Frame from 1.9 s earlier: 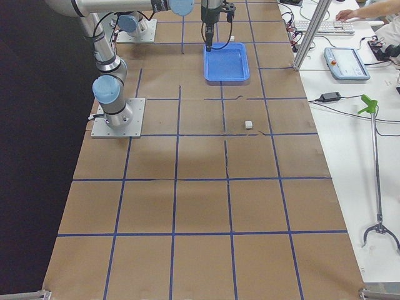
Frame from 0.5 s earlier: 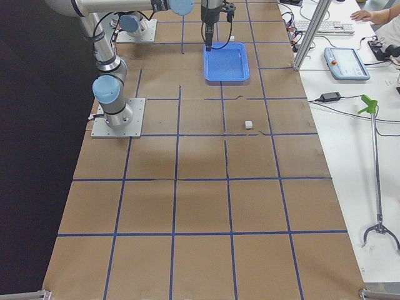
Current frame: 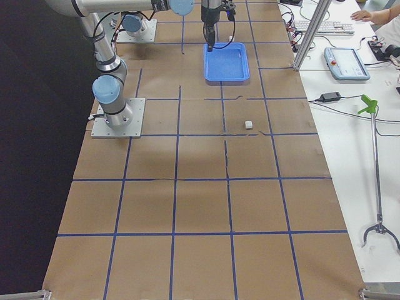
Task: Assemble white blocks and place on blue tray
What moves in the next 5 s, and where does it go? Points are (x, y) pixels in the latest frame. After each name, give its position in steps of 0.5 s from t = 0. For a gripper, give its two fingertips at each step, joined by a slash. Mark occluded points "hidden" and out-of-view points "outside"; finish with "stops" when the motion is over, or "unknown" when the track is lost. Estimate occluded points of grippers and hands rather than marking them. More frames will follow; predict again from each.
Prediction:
small white block: (232, 38) hidden hidden hidden hidden (233, 37) (230, 42) (225, 51) (221, 57) (221, 59) (220, 60)
right gripper (near arm): (210, 51)/(208, 46) (224, 61)/(214, 57) (237, 72)/(221, 68) (249, 83)/(228, 80) (254, 98)/(236, 94) (260, 113)/(244, 108) (261, 122)/(246, 117) (258, 125)/(243, 121) (255, 127)/(243, 123) stops
left gripper (far arm): outside outside outside outside outside (230, 37)/(235, 34) (227, 42)/(233, 39) (222, 50)/(228, 49) (218, 56)/(226, 56) (216, 57)/(228, 57) (214, 50)/(229, 49)

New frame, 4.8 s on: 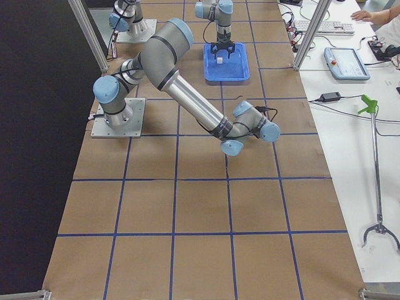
right gripper (near arm): (252, 126)/(245, 124) (253, 124)/(246, 122) (254, 122)/(247, 119) (245, 103)/(238, 101) (235, 83)/(229, 81) (227, 66)/(221, 65) (223, 65)/(217, 64) stops
left gripper (far arm): (215, 58)/(229, 58) (213, 37)/(228, 36) (210, 16)/(228, 15) outside outside outside outside outside outside outside outside

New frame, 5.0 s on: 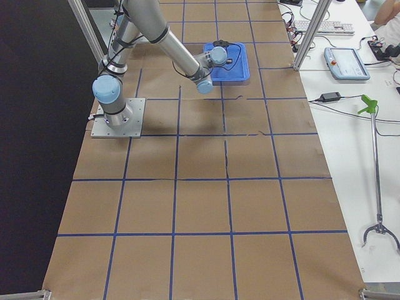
right gripper (near arm): (223, 64)/(217, 63) (223, 64)/(217, 63) (223, 64)/(217, 64) (223, 64)/(217, 64) (223, 64)/(217, 64) (223, 64)/(217, 64) (224, 64)/(216, 63) (225, 64)/(216, 63) (227, 63)/(216, 61) (230, 61)/(216, 58) (232, 63)/(218, 57)

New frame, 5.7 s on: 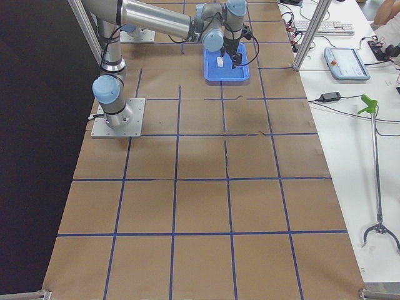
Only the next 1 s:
right gripper (near arm): (234, 68)/(223, 58) (221, 61)/(217, 53) (208, 55)/(211, 48)

